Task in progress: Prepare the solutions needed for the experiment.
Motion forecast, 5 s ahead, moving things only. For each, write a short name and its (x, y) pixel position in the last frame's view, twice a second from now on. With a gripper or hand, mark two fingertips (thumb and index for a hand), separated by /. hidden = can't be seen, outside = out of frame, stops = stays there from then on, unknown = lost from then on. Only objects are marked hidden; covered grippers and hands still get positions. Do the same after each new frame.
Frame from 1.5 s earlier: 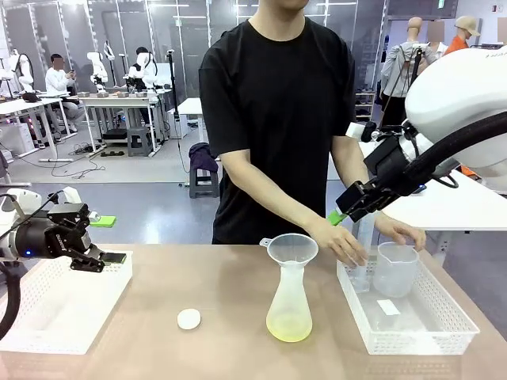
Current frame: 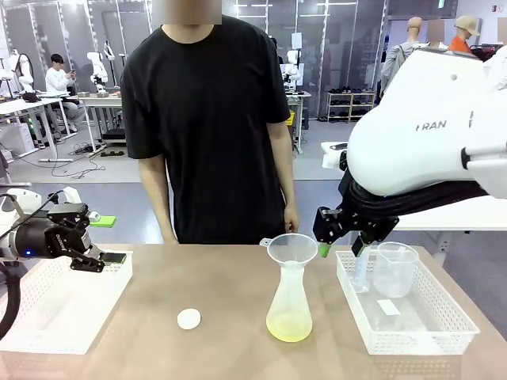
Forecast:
clear plastic funnel: (292, 254) (292, 254) (292, 254) (292, 254) (291, 254) (289, 252) (287, 251) (284, 242) (281, 229) (280, 218) (301, 213)
hand on the left: (179, 255)/(173, 265) (183, 254)/(178, 265) (188, 253)/(183, 265) (191, 253)/(187, 265) stops
hand on the right: (287, 229)/(292, 235) (293, 230)/(298, 237) (298, 230)/(304, 238) (302, 231)/(307, 239) (304, 232)/(309, 240) (303, 233)/(308, 241) (302, 235)/(307, 242) (300, 238)/(306, 244) (298, 241)/(304, 245) (297, 241)/(303, 244) (294, 238)/(300, 241)
robot's right gripper: (352, 255)/(321, 254) (342, 254)/(311, 253) (332, 259)/(301, 256) (323, 262)/(297, 259) (310, 259)/(304, 258) (306, 256)/(304, 256) (306, 255)/(304, 255) (302, 242)/(300, 242) (300, 231)/(298, 230) (298, 220)/(296, 219) (304, 213)/(302, 212)

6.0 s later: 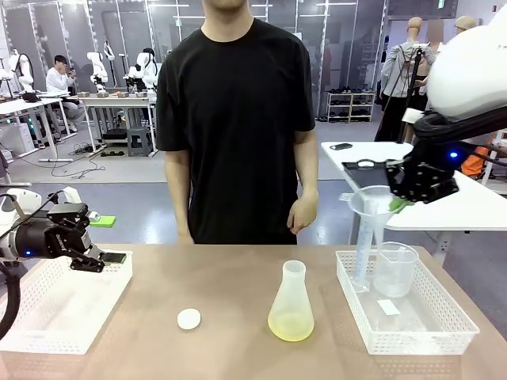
clear plastic funnel: (374, 208) (394, 231) (414, 253) (427, 273) (413, 282) (403, 302) (395, 319) stops
conical flask with yellow liquid: (291, 306) (290, 306) (289, 305) (282, 298) (265, 274) (261, 271) (258, 265) (260, 256) (262, 247) (255, 235) (255, 233)
white screw cap: (189, 319) (189, 319) (189, 319) (189, 319) (189, 319) (189, 319) (198, 301) (222, 254) (246, 208) (253, 198) (253, 197)
hand on the left: (194, 249)/(189, 261) (194, 249)/(190, 260) (195, 248)/(190, 260) (195, 247)/(191, 259) (196, 248)/(192, 260) (196, 246)/(190, 257) (202, 234)/(198, 245) (224, 215)/(223, 228) (245, 195)/(248, 210) (253, 192)/(258, 202) (257, 181)/(259, 198)
hand on the right: (288, 226)/(293, 232) (287, 239)/(296, 249) (285, 252)/(299, 267) (280, 255)/(294, 275) (268, 231)/(271, 253) (265, 228)/(264, 250) (262, 224)/(261, 245) (261, 217)/(263, 235) (261, 209)/(264, 225) (256, 201)/(256, 212) (257, 198)/(255, 209)
robot's right gripper: (395, 210)/(393, 209) (431, 219)/(429, 219) (443, 251)/(441, 251) (448, 275)/(445, 274) (436, 284)/(434, 284) (436, 294)/(418, 291) (433, 295)/(404, 289) (439, 296)/(404, 289) (436, 296)/(402, 288) (400, 278)/(371, 260) (369, 251)/(351, 224)

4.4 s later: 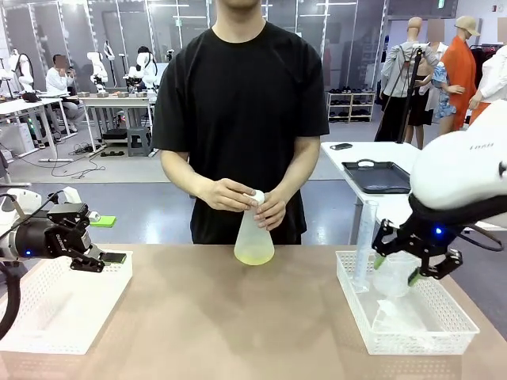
conical flask with yellow liquid: (254, 235) (256, 233) (255, 231) (256, 230) (256, 231) (256, 233) (256, 237) (248, 256) (239, 289) (232, 303) (232, 303)
white screw cap: (253, 198) (253, 197) (253, 195) (253, 193) (253, 194) (253, 198) (256, 202) (249, 219) (238, 250) (231, 266) (231, 266)
hand on the left: (254, 192)/(257, 203) (254, 186)/(259, 198) (255, 173)/(256, 191) (242, 180)/(250, 181) (243, 186)/(252, 188) (246, 189)/(255, 192) (245, 187)/(255, 190) (245, 214)/(257, 220) (236, 243)/(240, 247) (234, 253)/(219, 255) (204, 235)/(206, 242)
hand on the right: (257, 202)/(256, 212) (256, 199)/(255, 209) (259, 195)/(257, 206) (261, 194)/(258, 205) (260, 194)/(257, 207) (261, 195)/(256, 212) (263, 197)/(259, 217) (263, 207)/(262, 222) (276, 224)/(279, 231) (298, 240)/(302, 242) (290, 235)/(293, 239)
robot's left gripper: (116, 224)/(125, 257) (116, 224)/(125, 257) (116, 224)/(125, 257) (116, 224)/(125, 257) (116, 224)/(125, 257) (116, 224)/(125, 257) (116, 224)/(125, 257) (116, 224)/(125, 257) (116, 224)/(125, 257) (116, 224)/(125, 257) (123, 220)/(132, 248)
robot's right gripper: (407, 283)/(376, 266) (373, 256)/(353, 229) (356, 231)/(348, 200) (353, 234)/(350, 201) (354, 236)/(351, 204) stops

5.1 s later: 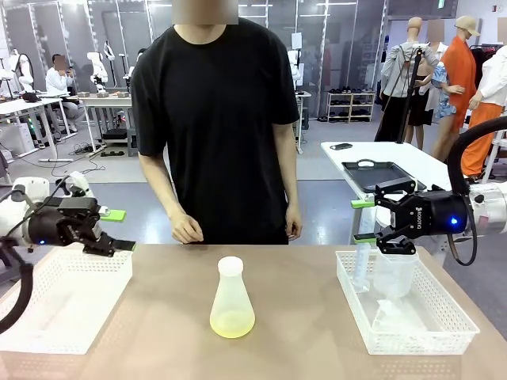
clear plastic funnel: (395, 319) (395, 319) (395, 319) (395, 319) (388, 295) (380, 271) (368, 201) (374, 165) (382, 171) (387, 174) (388, 174)
white plastic basket: (404, 305) (404, 305) (404, 305) (404, 305) (393, 282) (381, 259) (366, 195) (369, 163) (379, 168) (384, 170) (384, 171)
clear graduated cylinder: (364, 248) (364, 248) (364, 248) (364, 248) (360, 228) (356, 209) (344, 161) (349, 139) (360, 146) (365, 149) (365, 149)
clear plastic beaker: (394, 270) (394, 270) (394, 270) (394, 270) (388, 251) (381, 231) (367, 179) (367, 152) (377, 159) (382, 162) (382, 162)
hand on the left: (198, 231)/(203, 239) (225, 230)/(234, 236) (278, 236)/(286, 244) (351, 272)/(364, 286) (356, 268)/(366, 279) (360, 264)/(369, 272) (358, 198)/(364, 204) (367, 166)/(373, 170) (375, 168)/(382, 173) (378, 169)/(388, 173) (379, 169)/(391, 173)
hand on the right: (288, 234)/(291, 238) (291, 227)/(294, 232) (312, 218)/(309, 223) (330, 226)/(330, 235) (334, 221)/(339, 228) (339, 216)/(347, 222) (332, 170)/(340, 174) (334, 147)/(345, 150) (347, 152)/(356, 153) (352, 155)/(361, 156) (352, 156)/(361, 157)
robot's left gripper: (129, 218)/(137, 243) (158, 225)/(165, 229) (161, 227)/(169, 229) (171, 227)/(179, 224) (183, 240)/(197, 226) (186, 247)/(202, 230) (185, 248)/(201, 231) (193, 264)/(210, 248) (208, 277)/(229, 260) (213, 287)/(236, 271) (224, 288)/(247, 271)

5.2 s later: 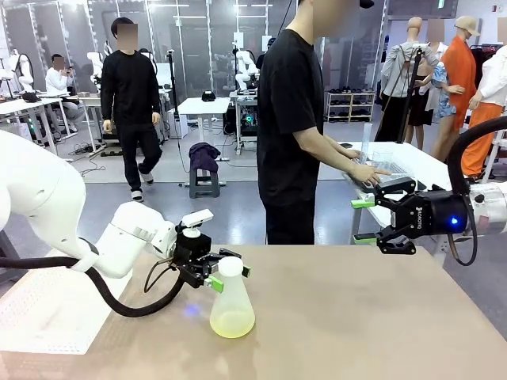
conical flask with yellow liquid: (232, 303) (232, 303) (233, 302) (232, 300) (230, 295) (217, 277) (178, 248) (127, 230) (68, 232) (52, 244) (58, 265)
white screw cap: (231, 266) (231, 266) (232, 264) (232, 261) (233, 256) (220, 238) (178, 208) (119, 189) (51, 194) (34, 207) (45, 228)
hand on the left: (379, 169)/(391, 173) (380, 169)/(392, 173) (386, 171)/(396, 176) (394, 171)/(402, 177) stops
robot's left gripper: (225, 289)/(249, 273) (230, 292)/(255, 276) (240, 292)/(257, 281) (248, 288)/(253, 285) (248, 280)/(254, 276) (236, 260)/(242, 256) (205, 228)/(212, 224) (138, 205)/(144, 200) (78, 209)/(83, 203) (63, 221)/(67, 215) (70, 241)/(74, 236)

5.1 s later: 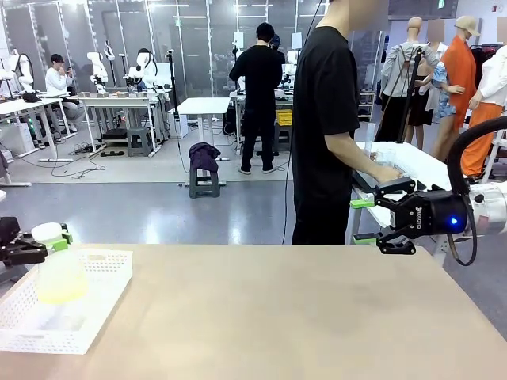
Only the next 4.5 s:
conical flask with yellow liquid: (59, 269) (67, 279) (74, 287) stops
white screw cap: (47, 232) (56, 243) (65, 251) stops
robot's left gripper: (73, 245)/(77, 239) (81, 256)/(84, 251) (87, 264)/(91, 258) (83, 271)/(93, 256) (75, 277)/(89, 257) (73, 276)/(88, 255) (73, 276)/(88, 255) (61, 274)/(76, 253) (19, 265)/(35, 252) (2, 241)/(17, 251)

